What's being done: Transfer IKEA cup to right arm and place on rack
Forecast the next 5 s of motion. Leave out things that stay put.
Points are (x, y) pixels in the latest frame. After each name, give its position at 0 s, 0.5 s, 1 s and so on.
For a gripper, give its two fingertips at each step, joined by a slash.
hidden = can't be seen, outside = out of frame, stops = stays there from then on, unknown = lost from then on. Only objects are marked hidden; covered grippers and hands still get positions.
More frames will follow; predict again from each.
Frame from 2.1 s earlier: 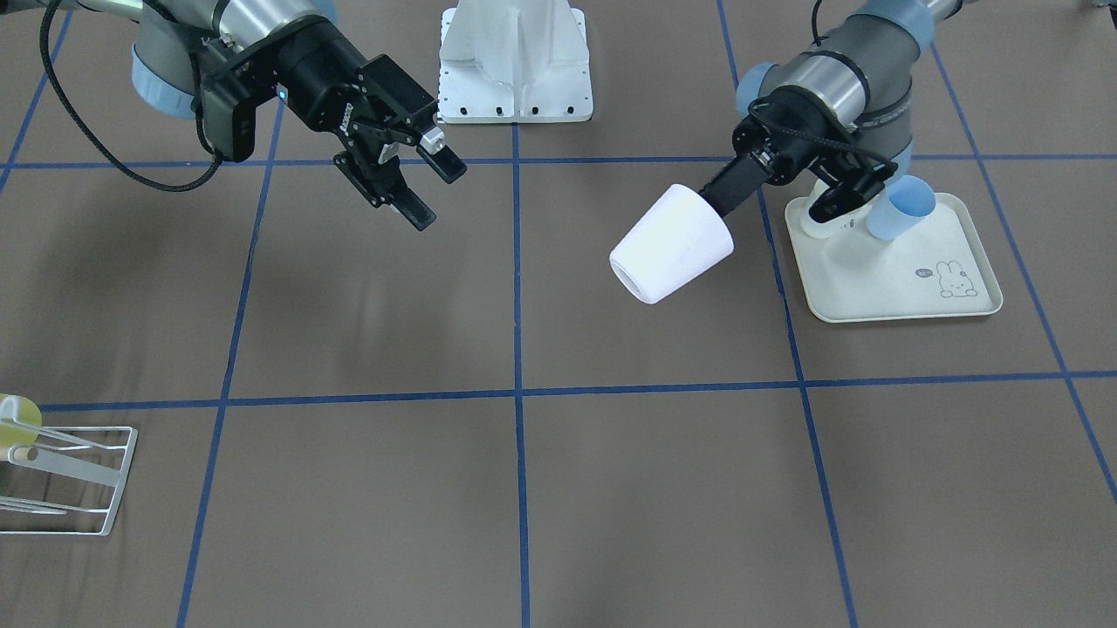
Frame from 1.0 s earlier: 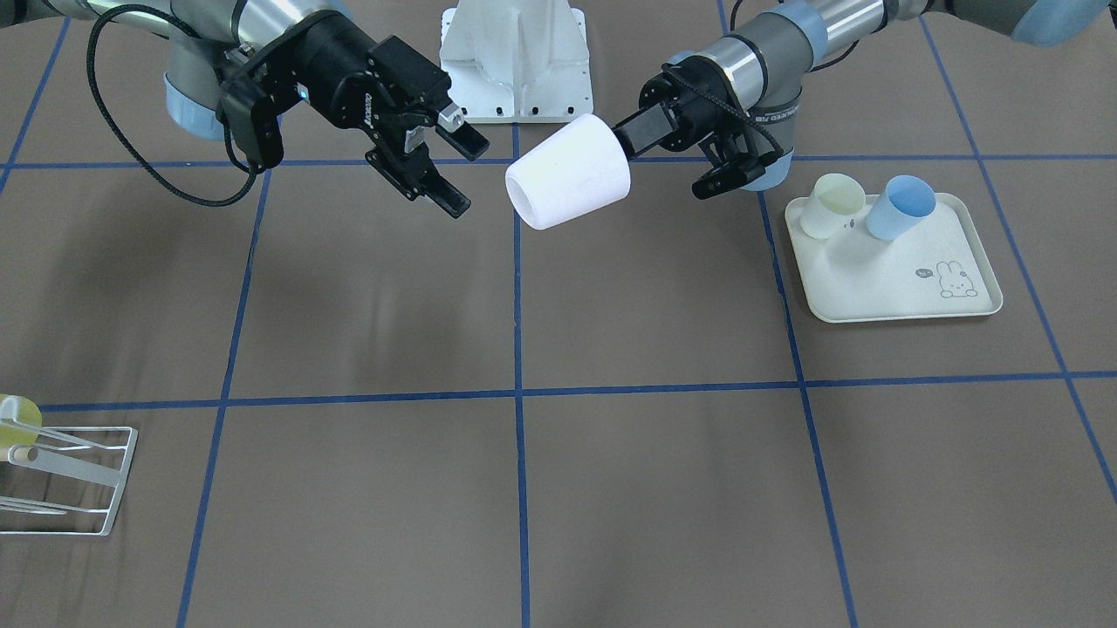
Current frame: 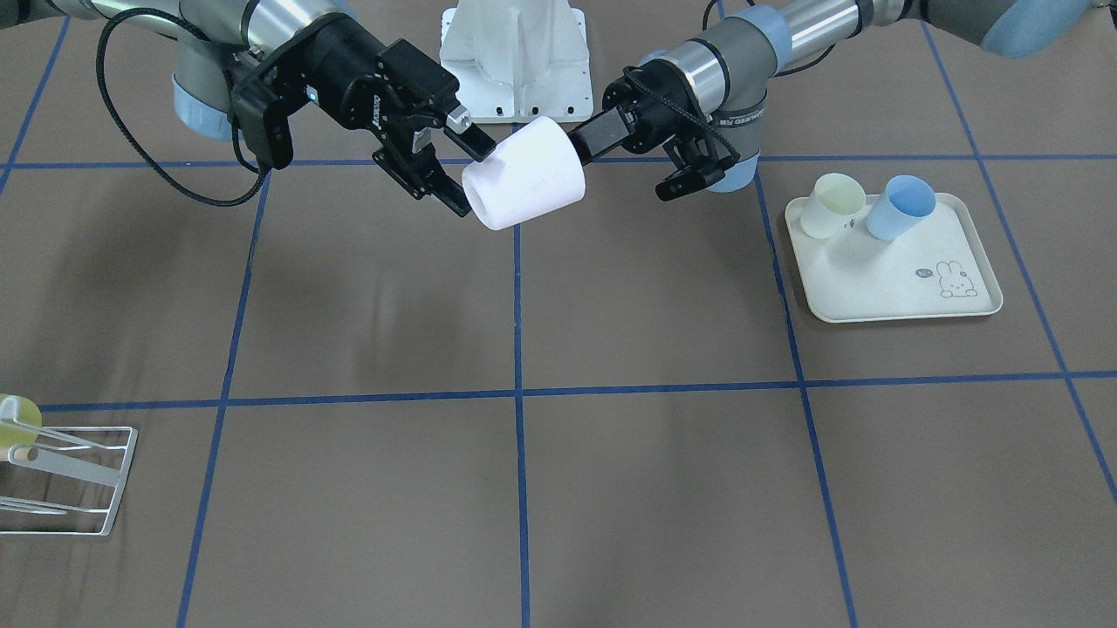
white cup: (524, 174) (508, 166) (497, 160) (492, 157) (491, 157) (483, 161) (461, 174) (309, 316) (206, 412) hidden hidden
robot's left gripper: (521, 182)/(522, 181) (506, 174)/(507, 174) (492, 165)/(493, 165) (490, 163)/(491, 163) (488, 161)/(489, 160) (490, 164)/(505, 152) (507, 165)/(538, 134) (528, 181)/(548, 139) (541, 196)/(550, 149) (554, 206)/(560, 161) (556, 209)/(561, 165)
robot's right gripper: (490, 157)/(472, 210) (490, 158)/(472, 211) (490, 158)/(472, 211) (491, 158)/(473, 210) (493, 164)/(477, 210) (492, 176)/(478, 212) (464, 190)/(452, 228) (346, 321)/(329, 350) (111, 488)/(69, 499) outside outside

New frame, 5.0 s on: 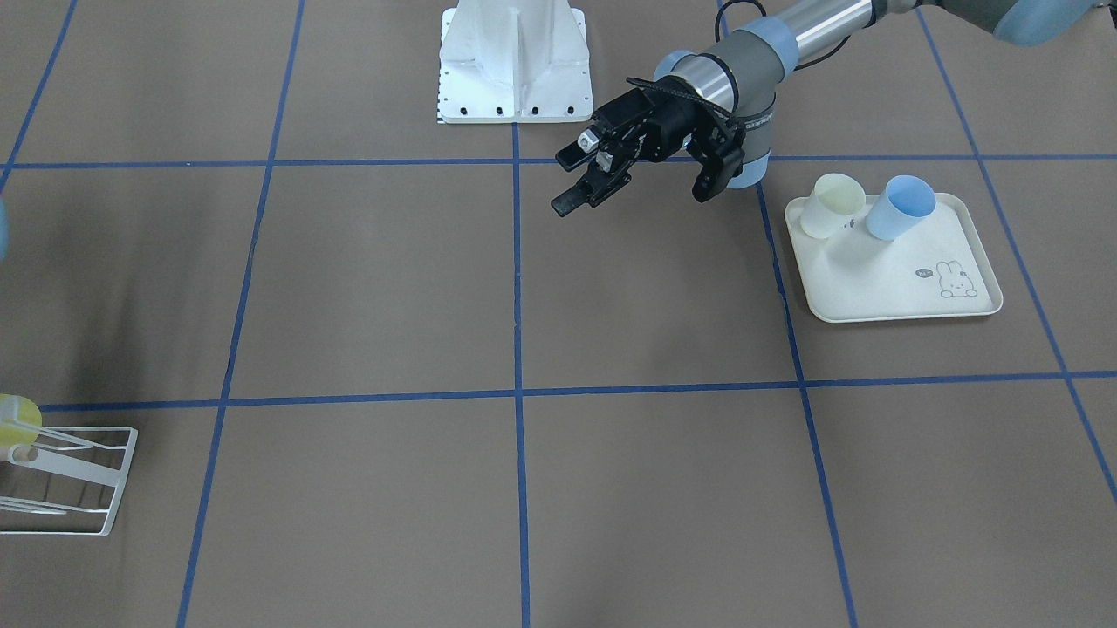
robot's left gripper: (556, 209)/(561, 165) (557, 211)/(561, 168) (561, 213)/(565, 172) (562, 214)/(566, 173) (562, 216)/(566, 176) (562, 215)/(565, 175) (558, 212)/(561, 173) (559, 210)/(562, 173) (570, 212)/(573, 177) (589, 212)/(594, 178) (593, 212)/(599, 178)

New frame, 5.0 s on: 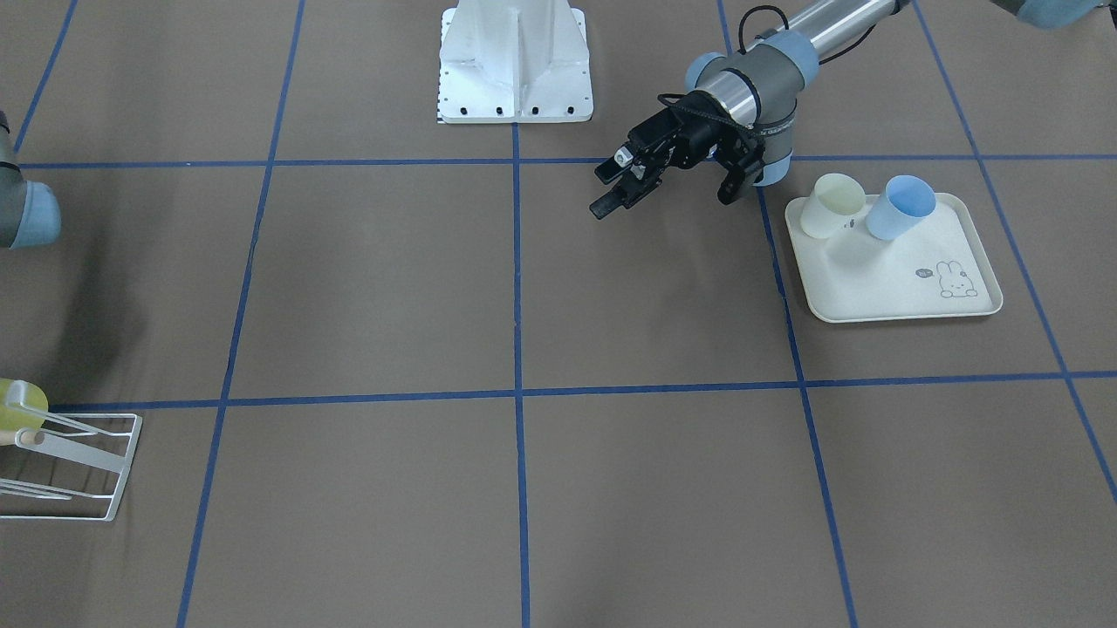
robot's left gripper: (593, 212)/(599, 178) (593, 212)/(598, 178) (593, 212)/(598, 178) (591, 211)/(595, 177) (587, 209)/(592, 175) (586, 208)/(591, 174) (586, 208)/(591, 174) (587, 208)/(592, 173) (588, 190)/(593, 151) (651, 183)/(650, 137) (778, 188)/(754, 147)

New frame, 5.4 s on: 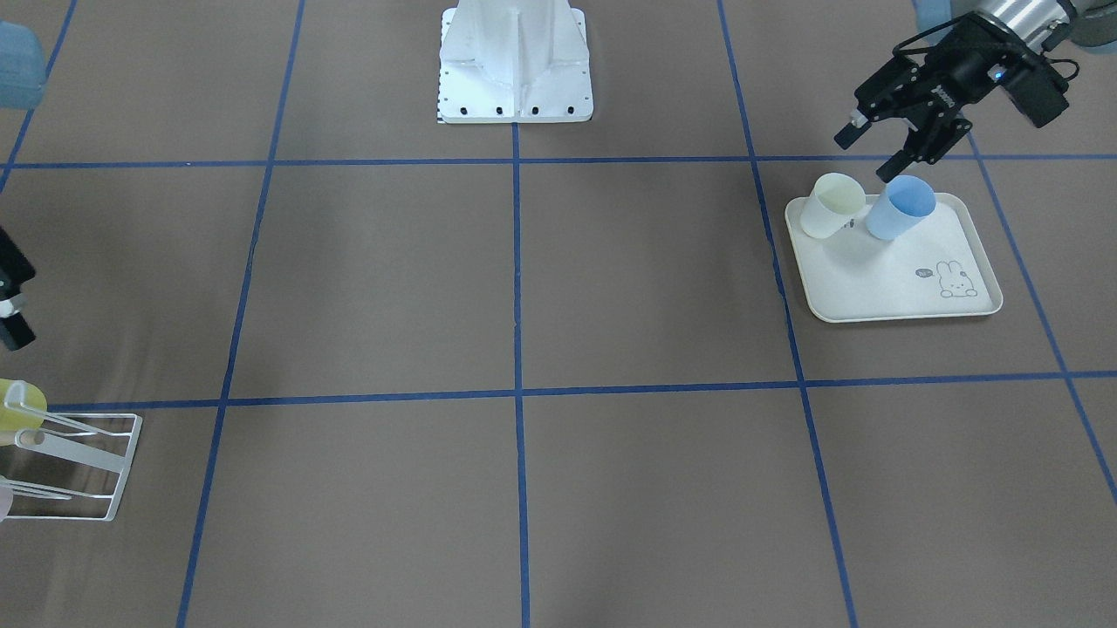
light blue cup: (901, 208) (901, 208) (901, 208) (901, 208) (901, 208) (917, 213) (954, 226) (991, 239) (913, 271) (824, 290) (745, 246)
robot's left gripper: (882, 178)/(843, 147) (947, 169)/(899, 150) (966, 186)/(913, 172) (964, 205)/(913, 192) (958, 211)/(912, 200) (937, 212)/(908, 205) (935, 211)/(933, 211) (1019, 232)/(1018, 232) (995, 277)/(994, 277) (831, 285)/(830, 285) (671, 254)/(671, 254)
robot's right gripper: (24, 346)/outside (90, 330)/outside (95, 329)/(2, 359) (96, 331)/(2, 361) (95, 335)/(1, 364) (95, 336)/(0, 365) (99, 335)/(4, 365) (103, 331)/(8, 362) (110, 329)/(20, 358) (134, 327)/(53, 355) (224, 301)/(171, 333)

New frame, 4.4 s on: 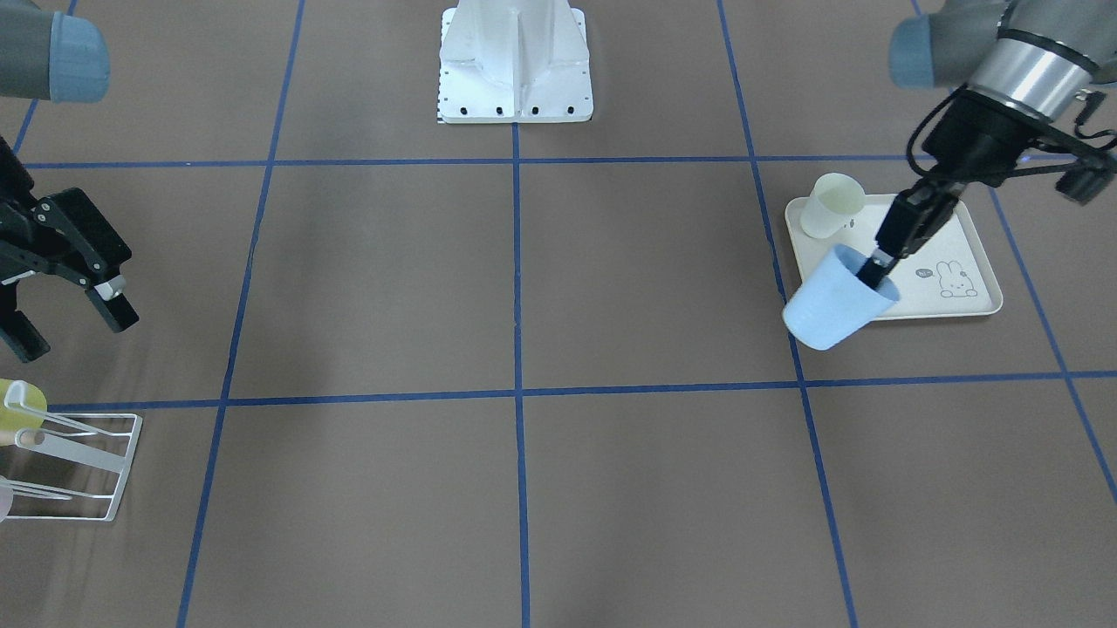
light blue cup: (840, 298) (760, 255) (680, 211) (635, 187) (603, 171) (575, 175) (546, 180) (518, 184) (506, 190) (496, 195) (486, 198)
robot's left gripper: (872, 286)/(871, 286) (686, 263)/(686, 263) (659, 214)/(659, 213) (645, 188)/(646, 188) (606, 176)/(607, 176) (573, 168)/(574, 167) (551, 175)/(552, 175) (527, 184)/(528, 184) (521, 200)/(522, 199) (511, 198)/(512, 198) (493, 196)/(494, 196)
robot's right gripper: (125, 328)/(41, 356) (206, 310)/(146, 340) (324, 250)/(290, 292) (444, 179)/(420, 234) (465, 162)/(452, 219) (454, 161)/(454, 216) (452, 167)/(459, 223) (450, 179)/(460, 233) stops

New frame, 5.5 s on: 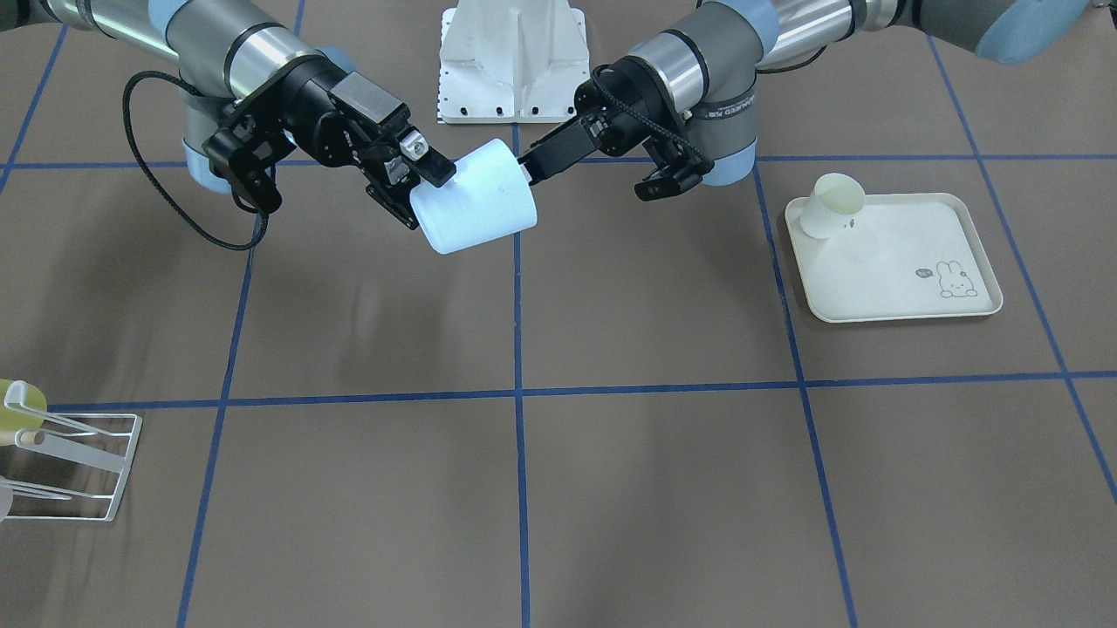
light blue cup: (475, 199) (470, 194) (466, 190) (461, 185) (416, 230) (366, 281) (290, 315) (197, 338) (107, 360) (69, 370) (33, 380)
robot's left gripper: (488, 198)/(489, 197) (481, 193)/(482, 192) (477, 189)/(478, 188) (476, 186)/(483, 181) (481, 181)/(494, 155) (482, 176)/(467, 140) (553, 193)/(514, 164) (674, 206)/(627, 184) (763, 218)/(712, 199) (815, 228)/(762, 211) (825, 230)/(771, 217)
robot's right gripper: (450, 180)/(459, 235) (451, 180)/(459, 235) (454, 188)/(461, 236) (451, 198)/(458, 238) (418, 217)/(426, 259) (391, 292)/(370, 324) (274, 334)/(231, 353) (168, 367)/(108, 377) (93, 385)/(20, 390) (50, 399)/outside (33, 404)/outside

